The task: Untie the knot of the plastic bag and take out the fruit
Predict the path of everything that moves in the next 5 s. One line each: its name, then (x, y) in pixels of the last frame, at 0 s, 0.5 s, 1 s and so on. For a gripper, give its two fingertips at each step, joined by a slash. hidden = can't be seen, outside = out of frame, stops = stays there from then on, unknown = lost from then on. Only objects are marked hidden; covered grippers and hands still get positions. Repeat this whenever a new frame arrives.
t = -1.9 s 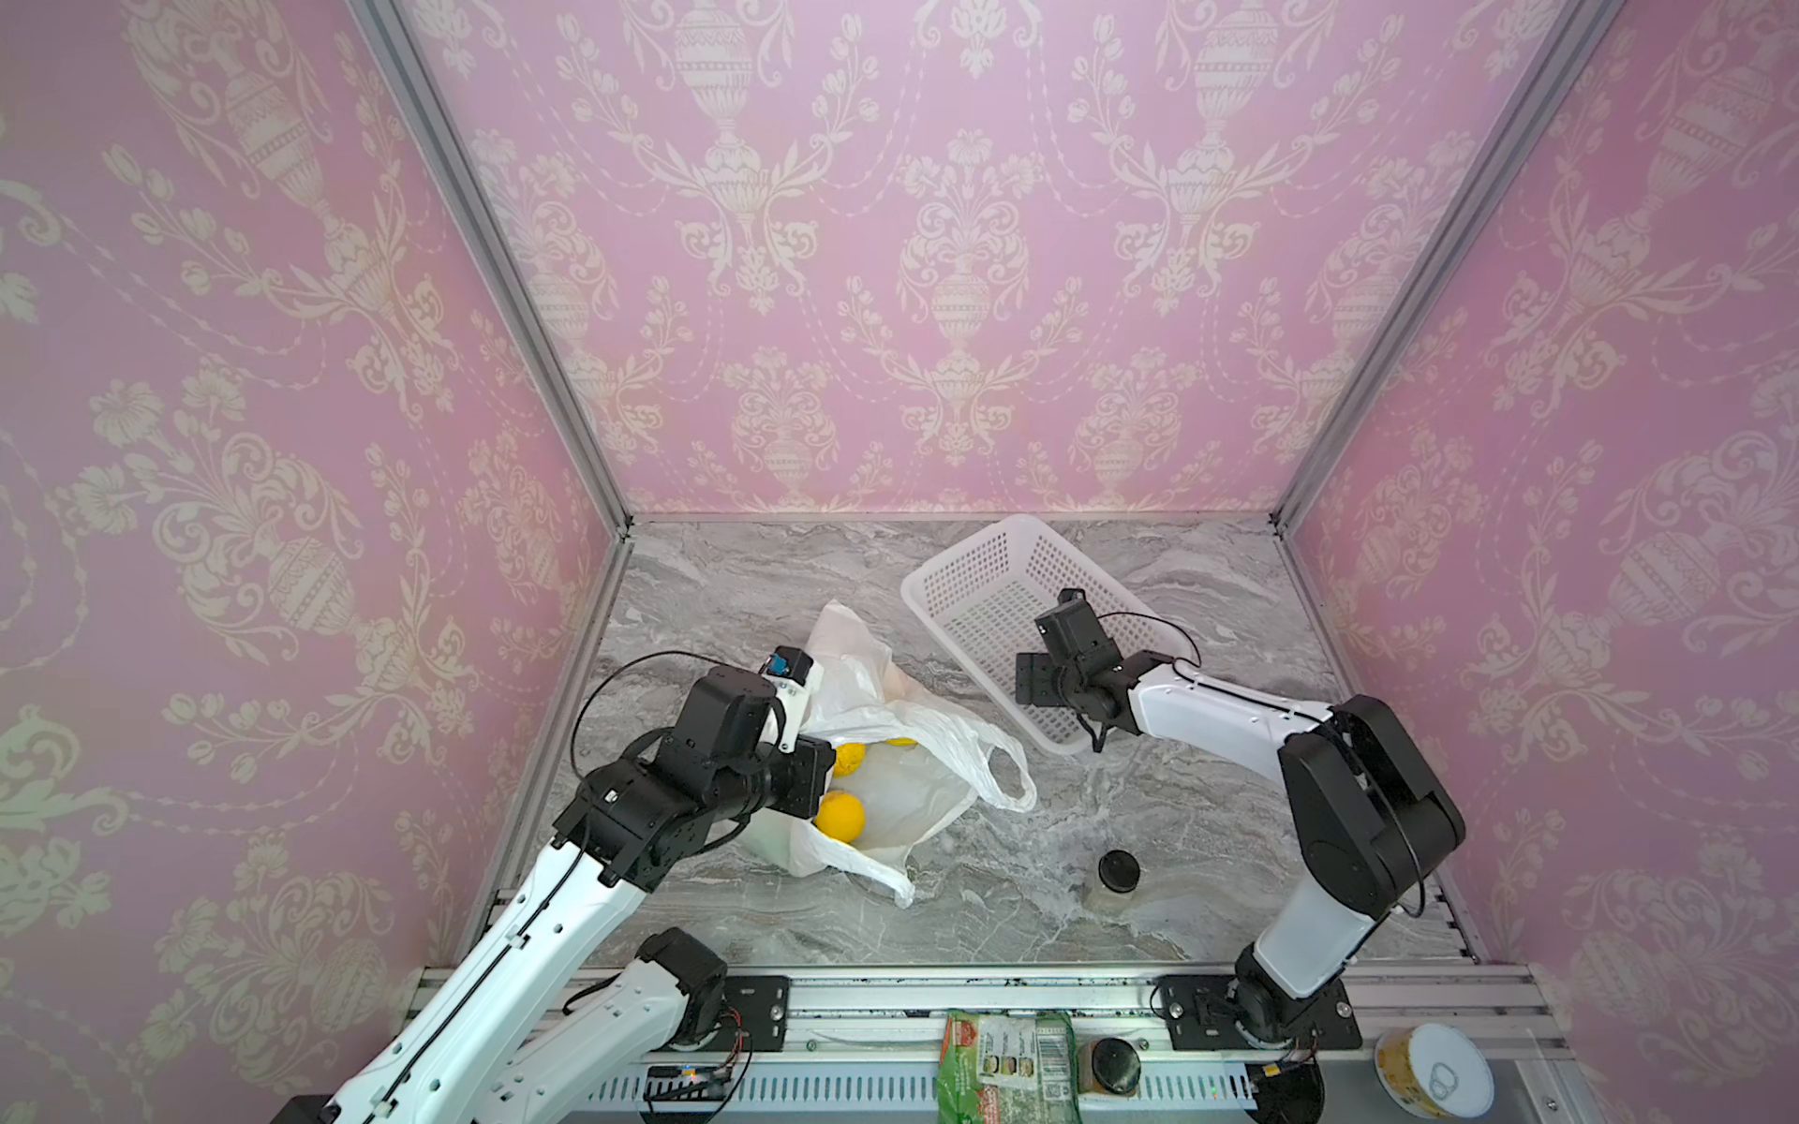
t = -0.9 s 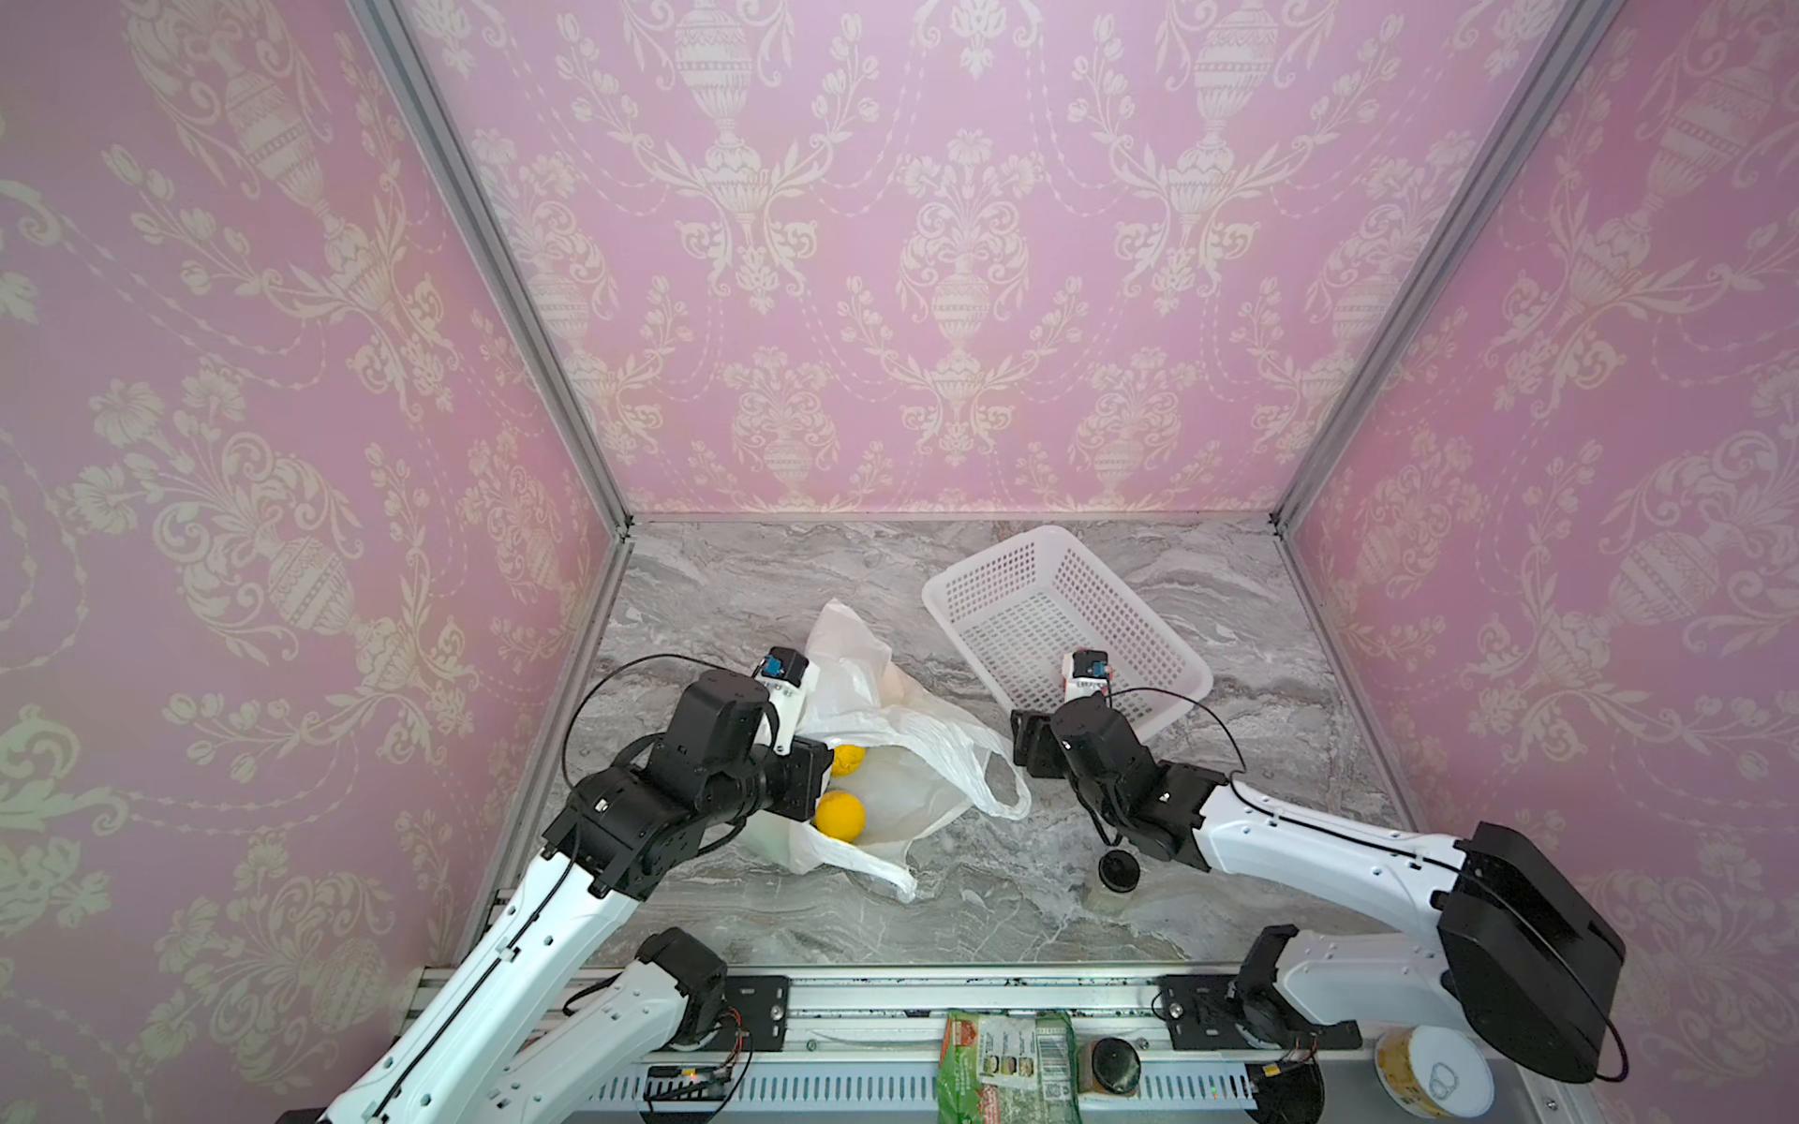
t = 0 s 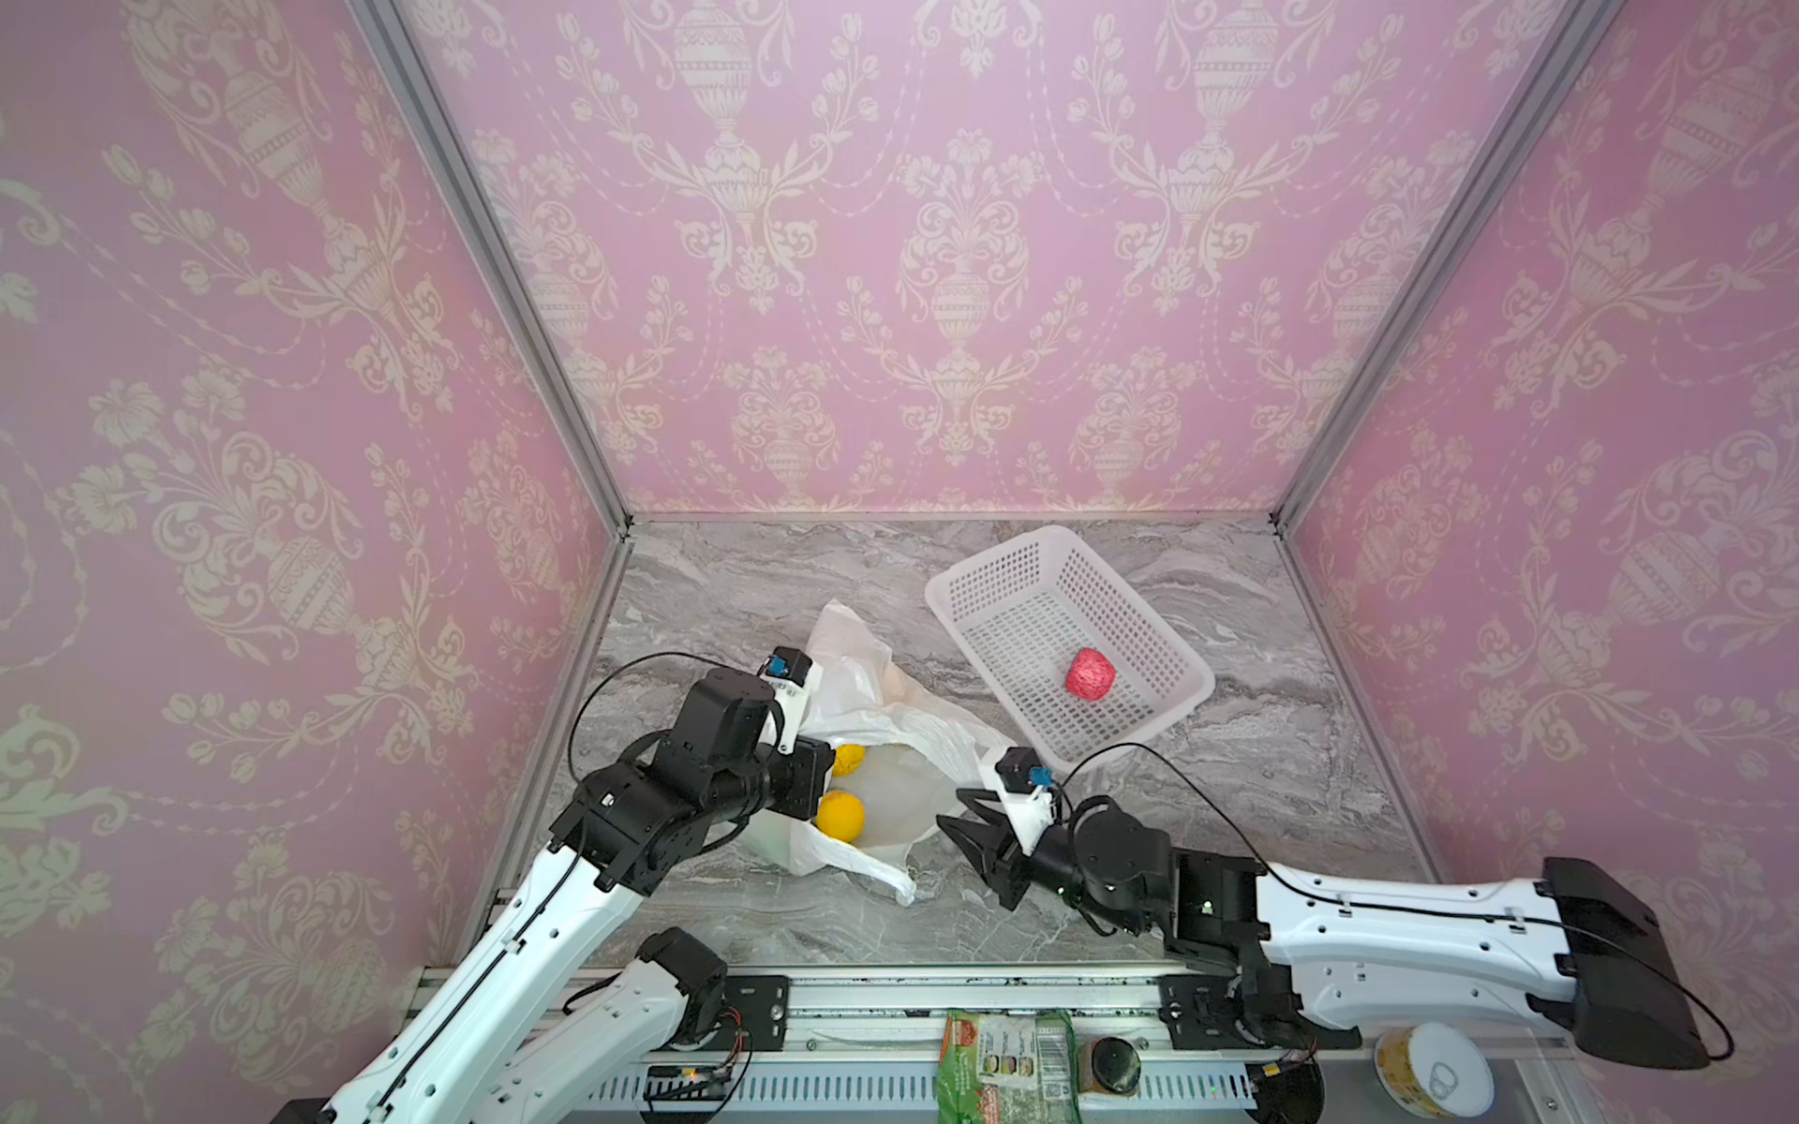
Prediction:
robot's right gripper: (938, 818)/(956, 796) (883, 796)/(918, 771) (895, 719)/(965, 697) (934, 783)/(995, 720) (922, 827)/(964, 761) (834, 859)/(878, 803) (799, 851)/(852, 796) (828, 832)/(863, 798) (870, 820)/(900, 791) (809, 835)/(866, 784) (820, 833)/(858, 802)

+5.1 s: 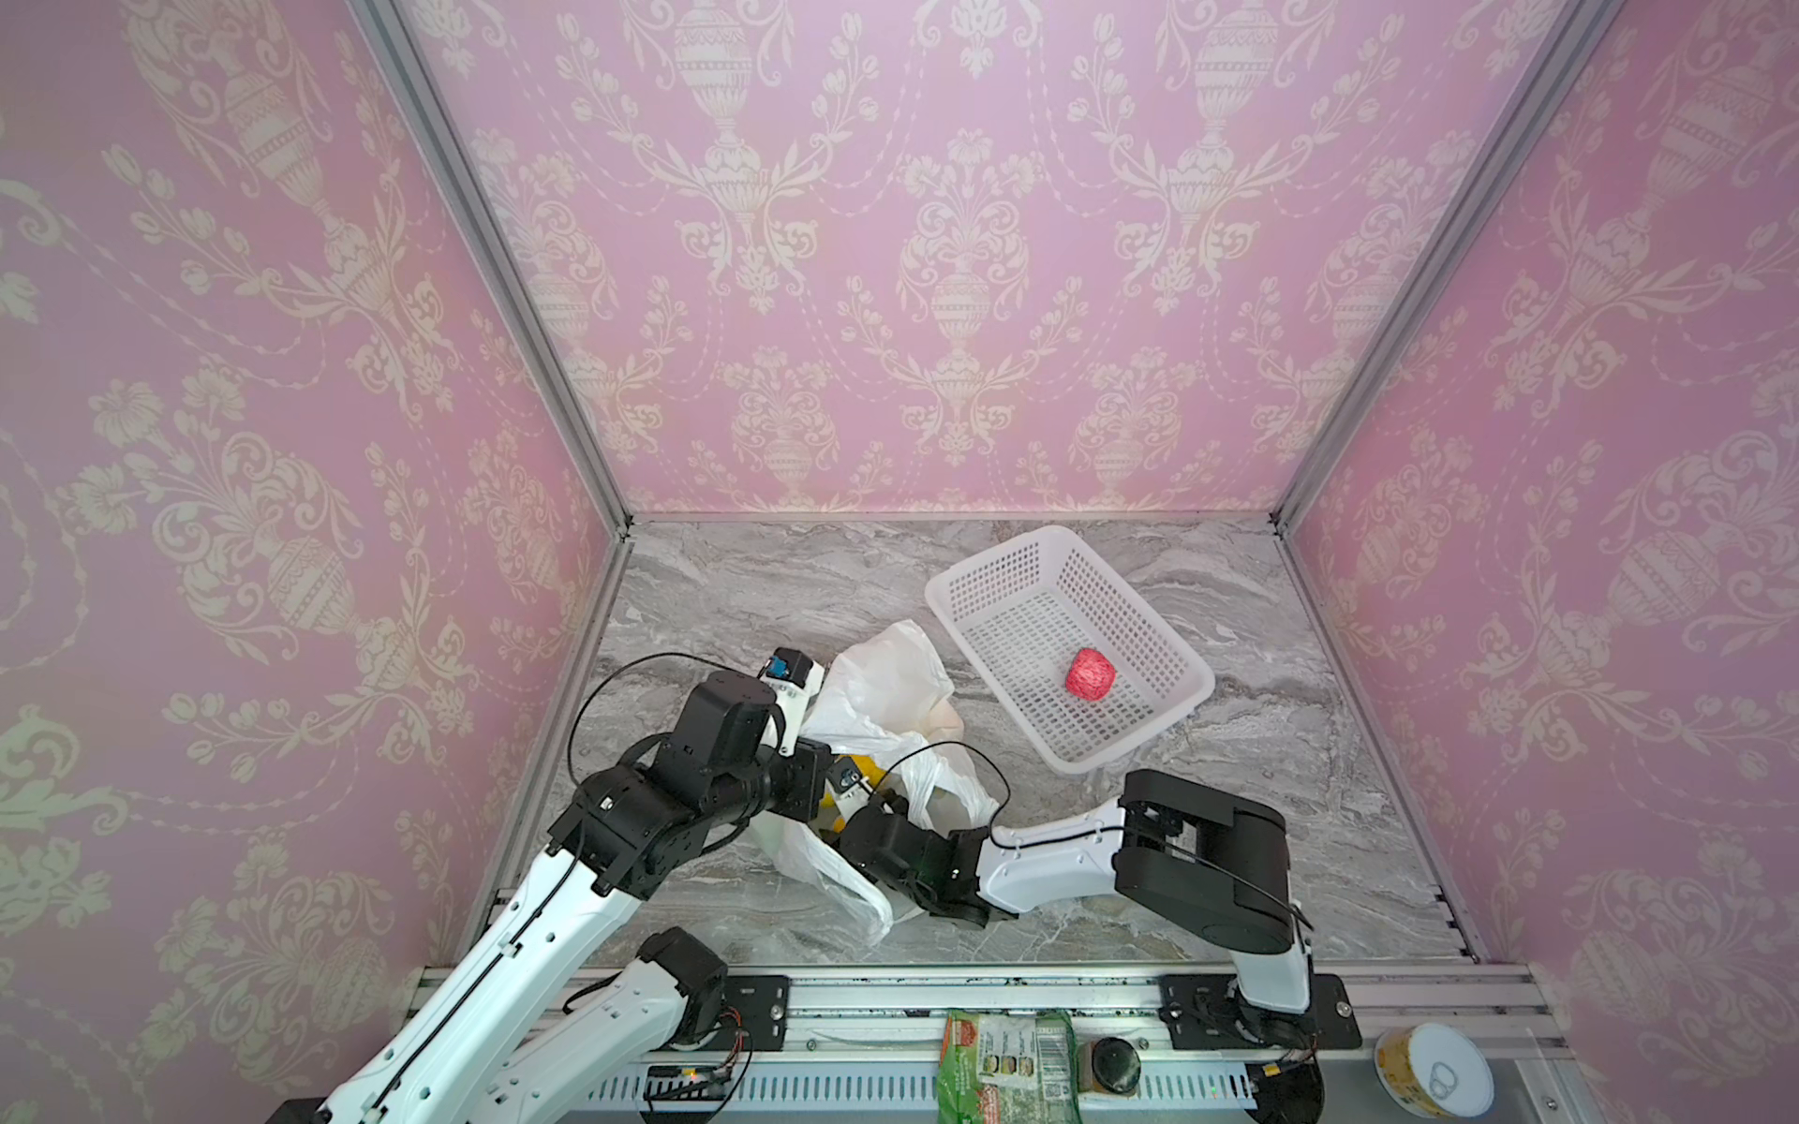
orange: (838, 818) (880, 822) (992, 805) (1153, 726) hidden hidden (1141, 700) (1152, 716) hidden hidden (1158, 722)
robot's right gripper: (823, 833)/(858, 804) (853, 814)/(885, 786) (919, 823)/(943, 781) (1115, 701)/(1155, 689) (1123, 690)/(1162, 694) (1114, 665)/(1152, 670) (1118, 652)/(1161, 661) (1110, 654)/(1176, 670) (1126, 643)/(1191, 654) (979, 783)/(1009, 741) (881, 833)/(908, 784)

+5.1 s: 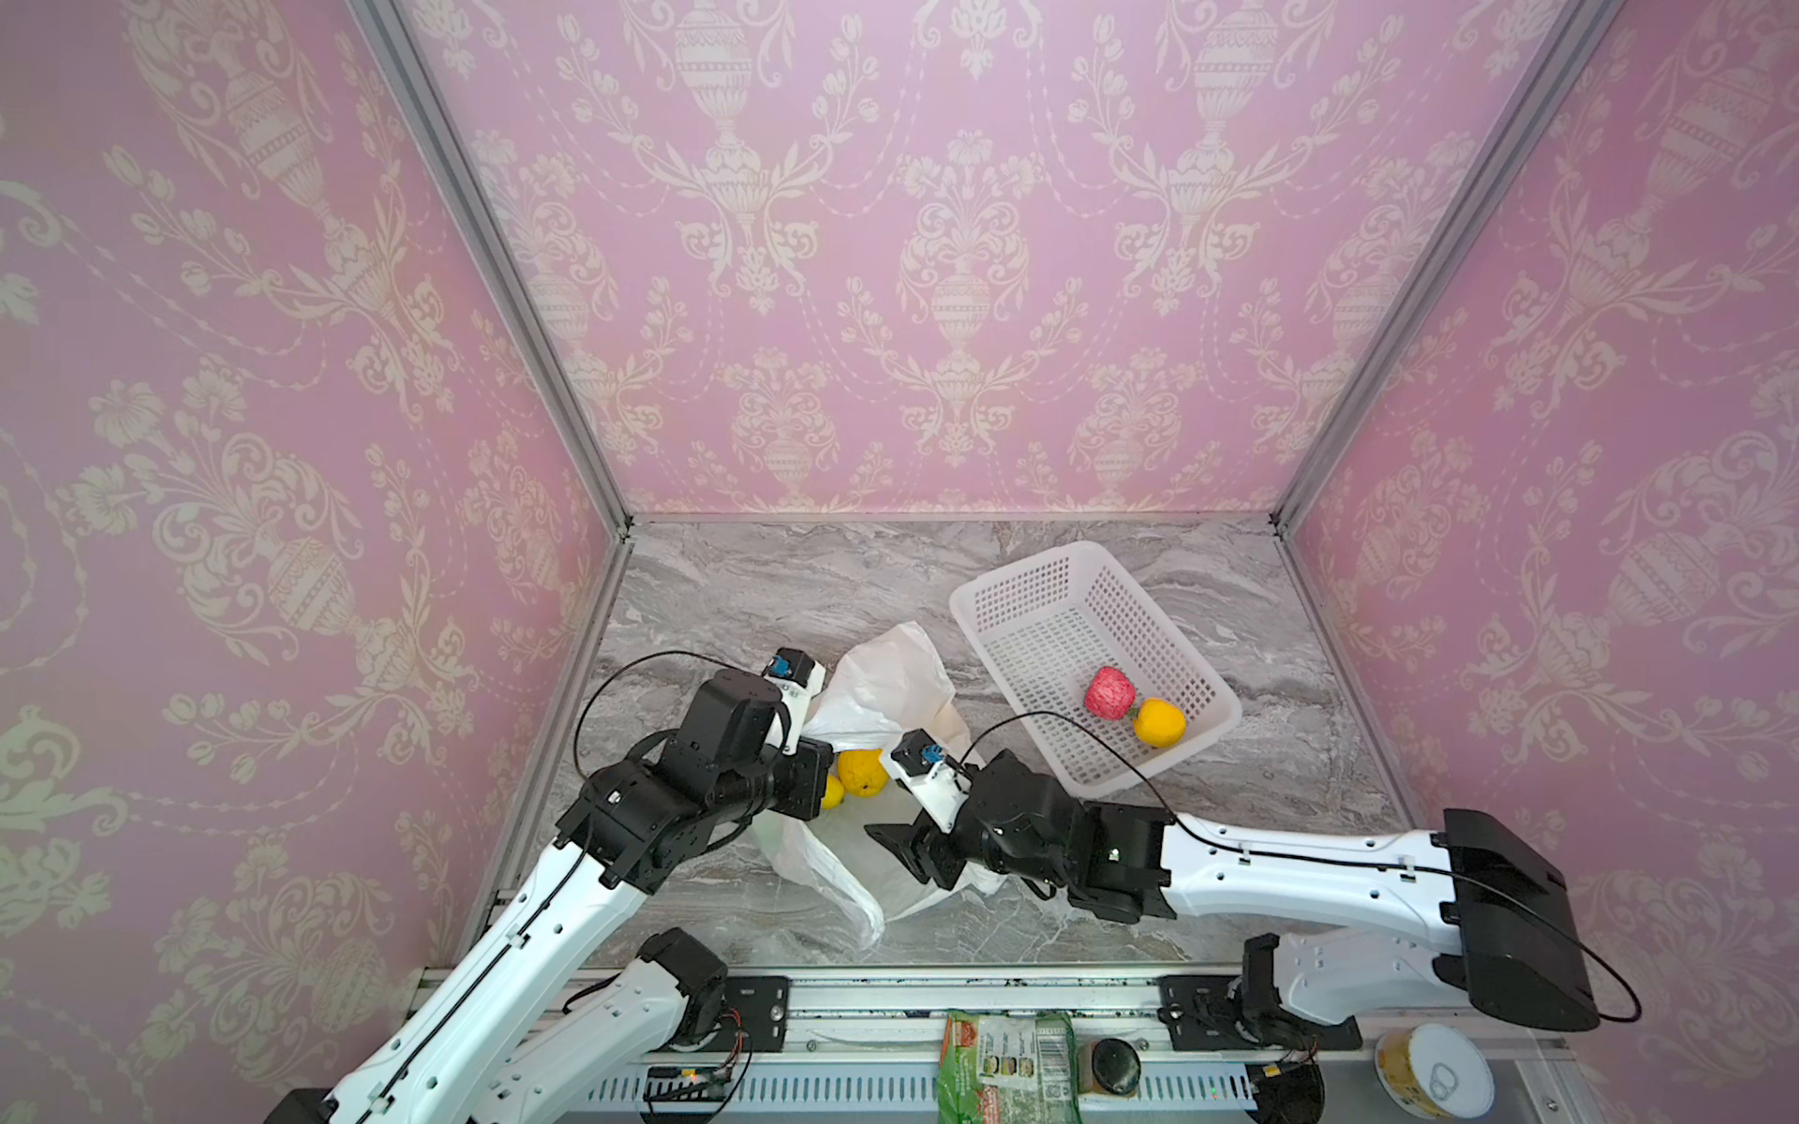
round yellow fruit: (860, 770) (855, 774) (849, 778) hidden (866, 770) (936, 753) (1058, 723) (1152, 700) hidden hidden hidden
robot's right gripper: (867, 829)/(895, 784) (850, 820)/(894, 773) (829, 794)/(888, 750) (831, 768)/(877, 740) (843, 784)/(884, 753) (911, 758)/(956, 729) (1037, 719)/(1085, 700) (1116, 680)/(1166, 684) (1061, 678)/(1105, 679) (1030, 700)/(1072, 699) (1036, 683)/(1102, 684)

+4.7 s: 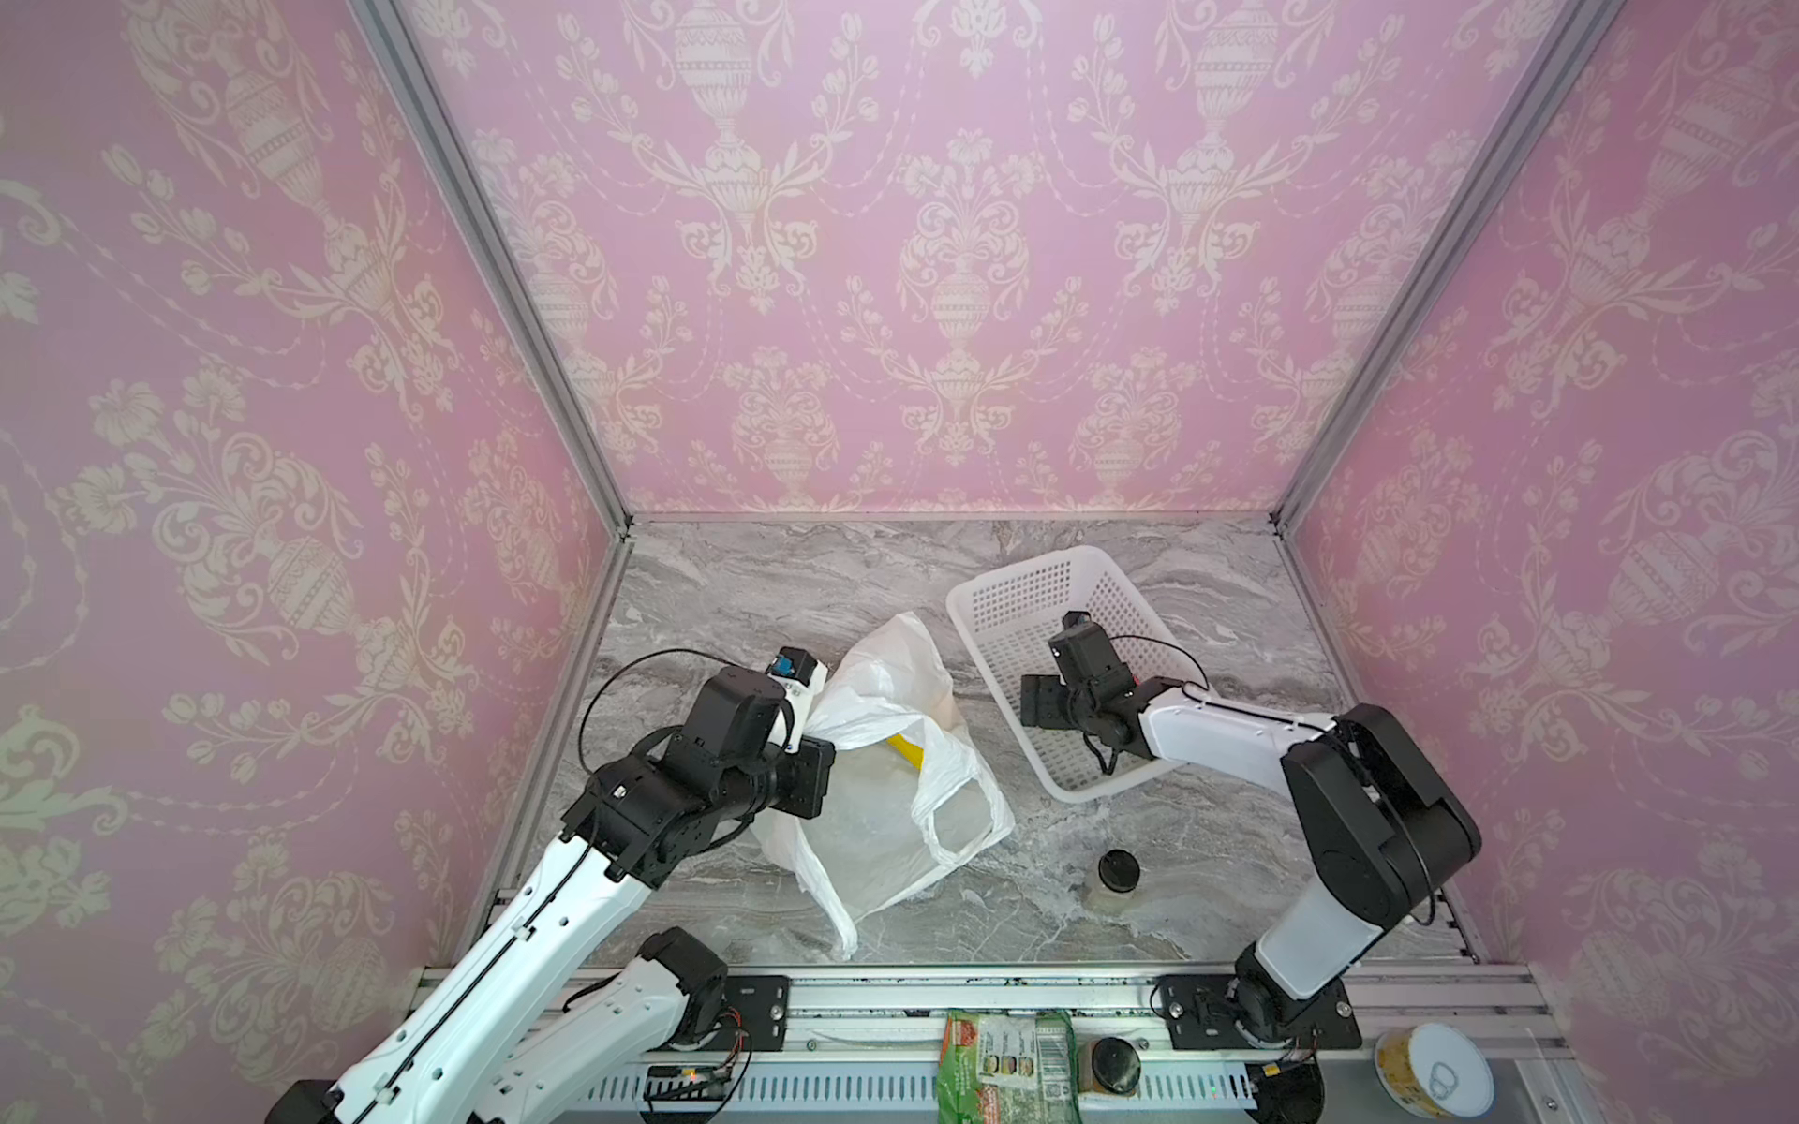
long yellow fruit: (908, 747) (908, 747) (908, 747) (908, 747) (908, 747) (910, 747) (916, 747) (919, 747) hidden (890, 771) (927, 780)
robot's right gripper: (1023, 697)/(1081, 697) (1043, 683)/(1109, 681) (935, 814)/(968, 770) (845, 841)/(867, 813) (844, 846)/(864, 824) (820, 837)/(851, 807) (841, 785)/(896, 744) (883, 753)/(932, 720) (905, 748)/(935, 729) (890, 794)/(913, 772) (901, 818)/(918, 793)

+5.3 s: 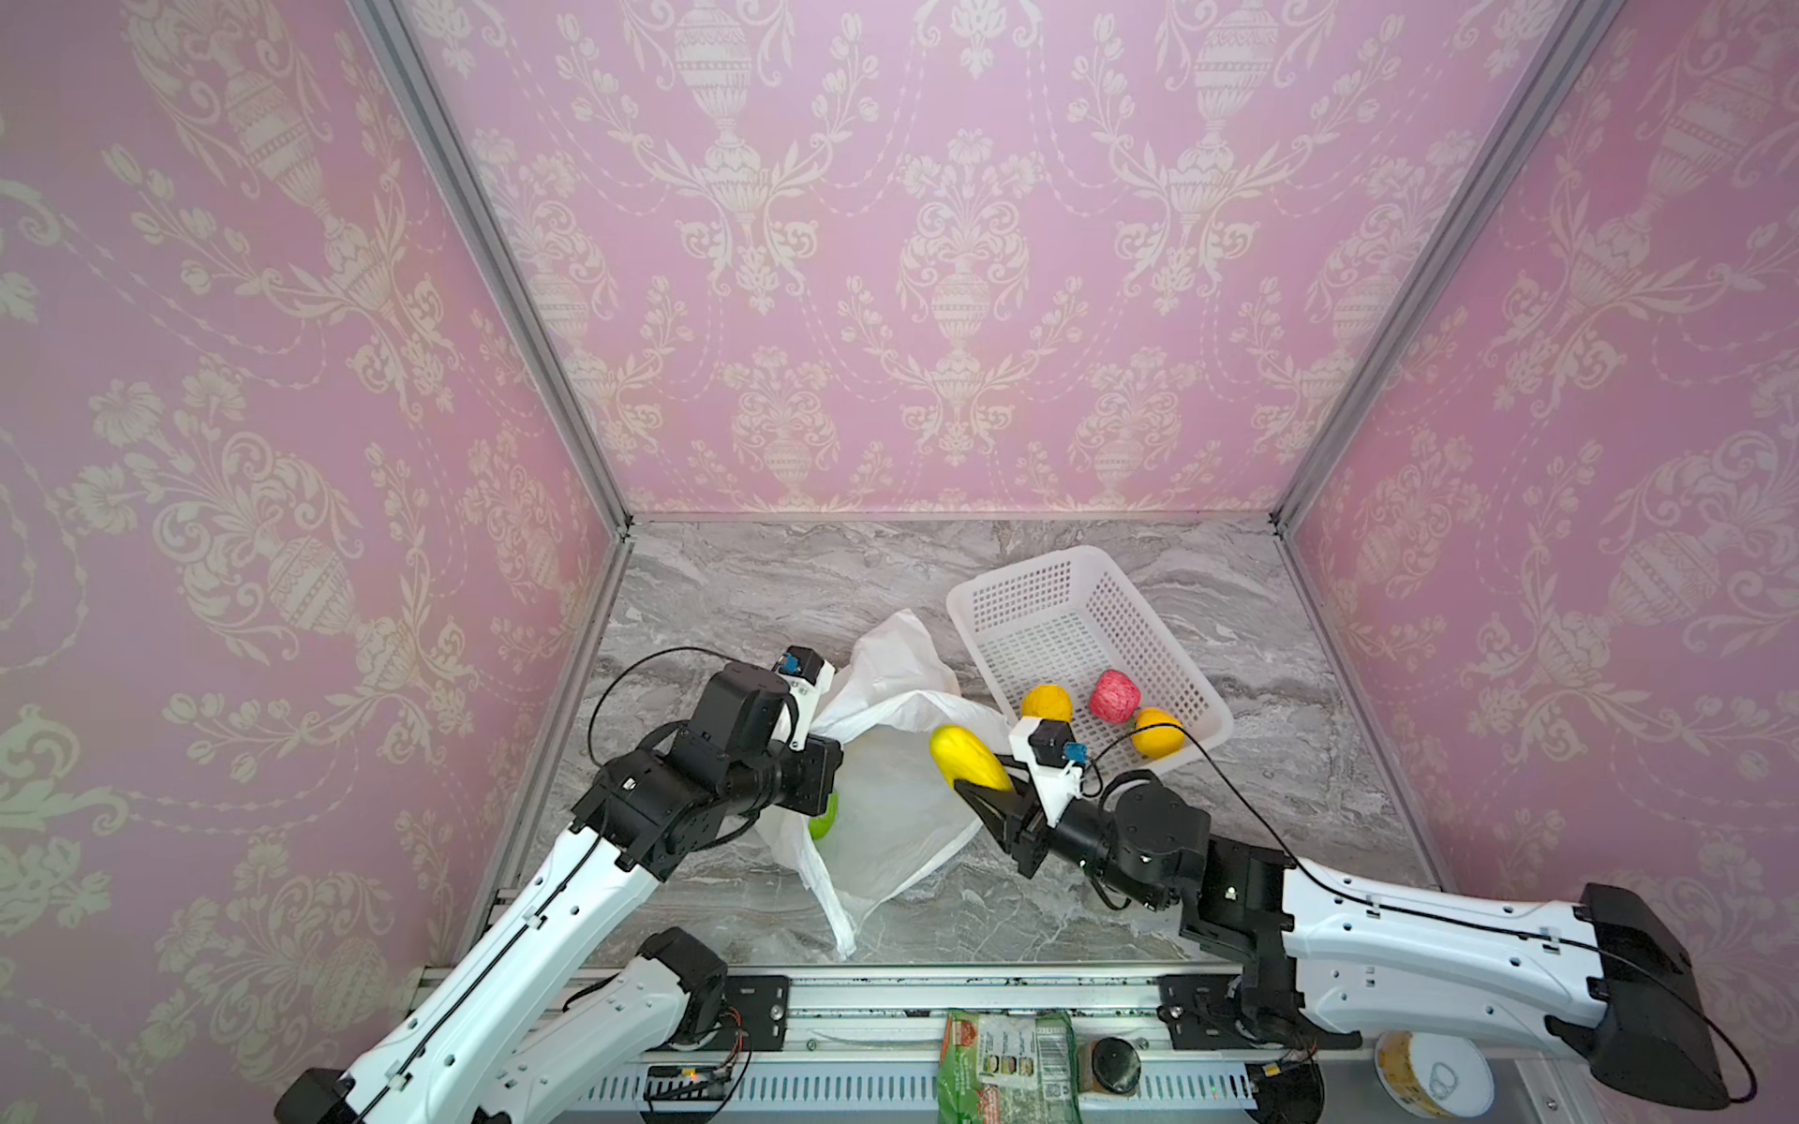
long yellow fruit: (973, 762) (1150, 700) (1126, 707) (1103, 715) (1079, 722) (1088, 739) stops
robot's right gripper: (957, 783)/(974, 761) (1126, 709)/(1151, 705) (1136, 702)/(1161, 705) (1089, 710)/(1112, 712) (1064, 713)/(1101, 715) (1062, 697)/(1128, 702) (1059, 705)/(1121, 694) (941, 838)/(974, 776) (878, 833)/(901, 798) (855, 823)/(883, 789) (775, 903)/(803, 853)

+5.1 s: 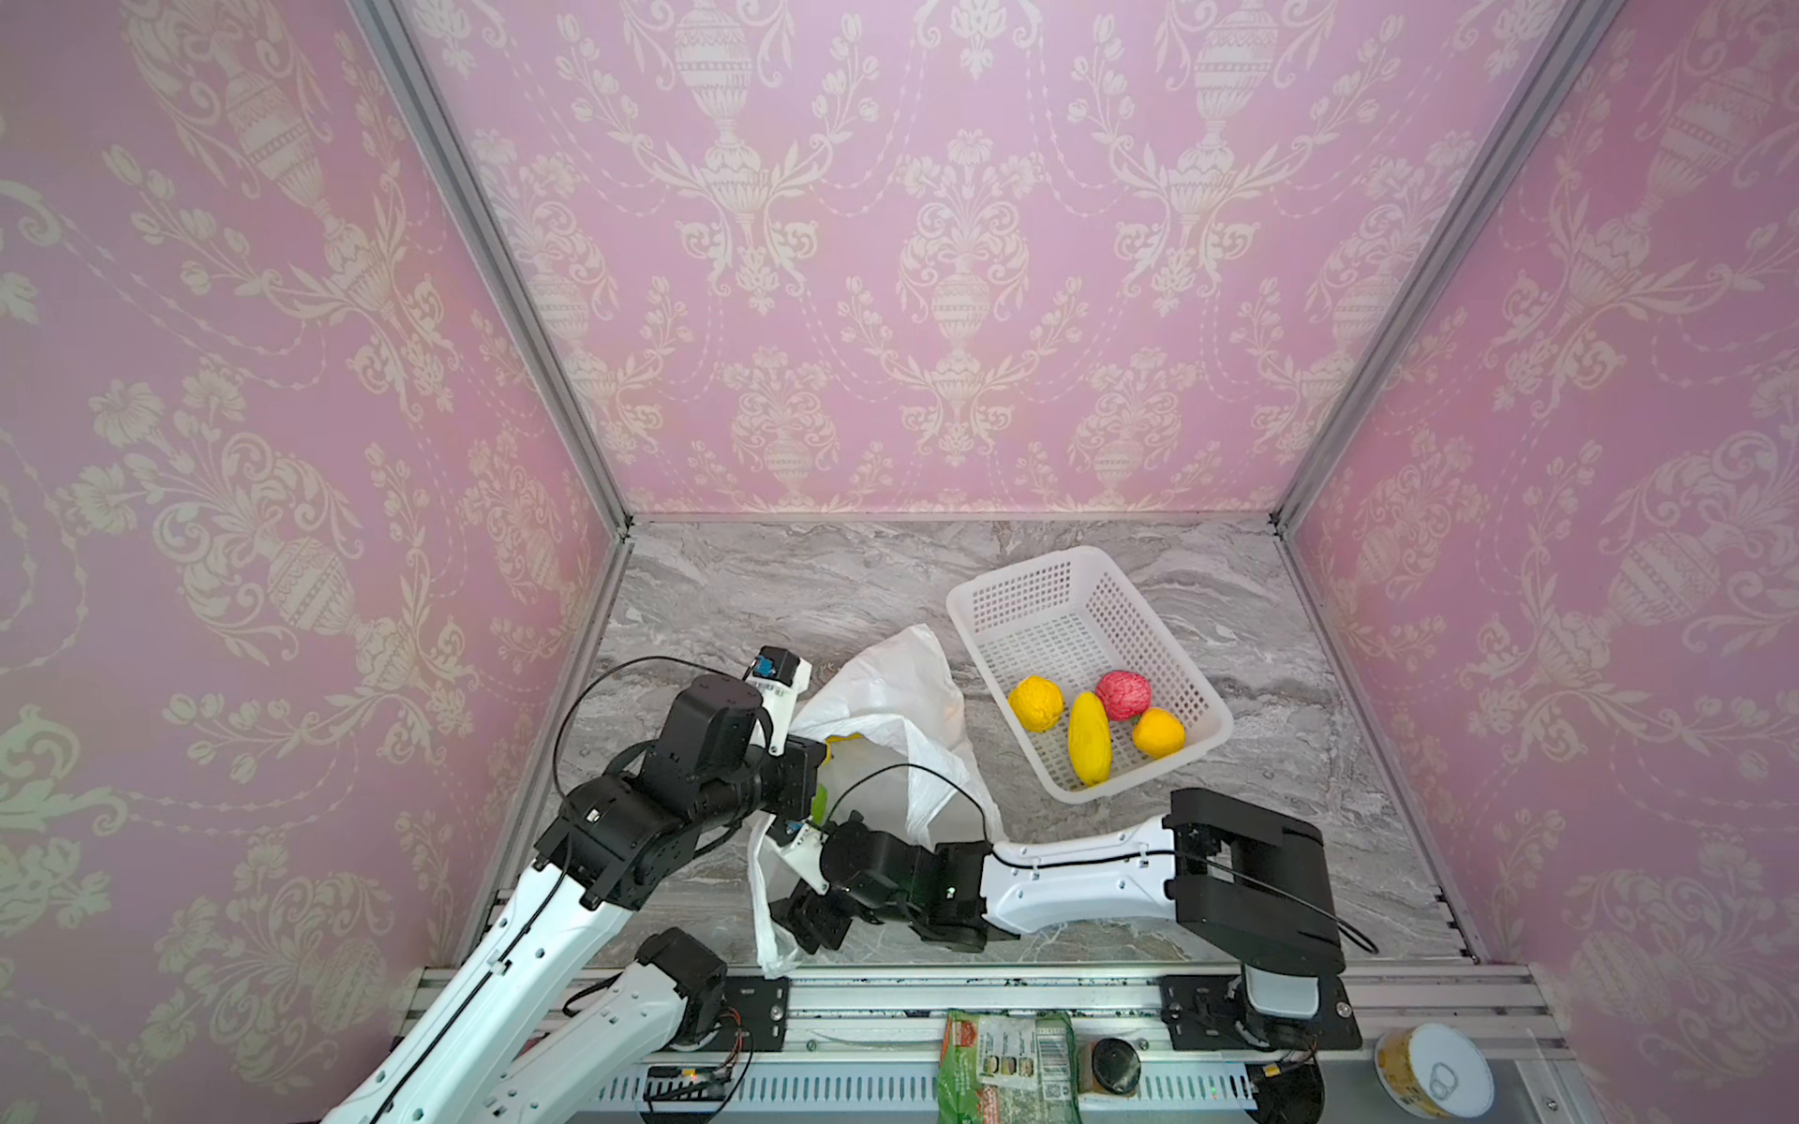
green apple: (807, 804) (793, 818) (793, 826) (817, 809) (840, 792) (843, 790) (840, 784) (863, 781) (877, 787) (1003, 742) (1150, 694)
robot's right gripper: (759, 912)/(790, 857) (782, 876)/(823, 825) (761, 840)/(818, 789) (783, 827)/(823, 793) (822, 817)/(854, 790) (825, 803)/(859, 779) (824, 805)/(885, 771) (853, 803)/(891, 781) (860, 822)/(891, 790) (974, 768)/(1006, 739) (1118, 708)/(1155, 710)

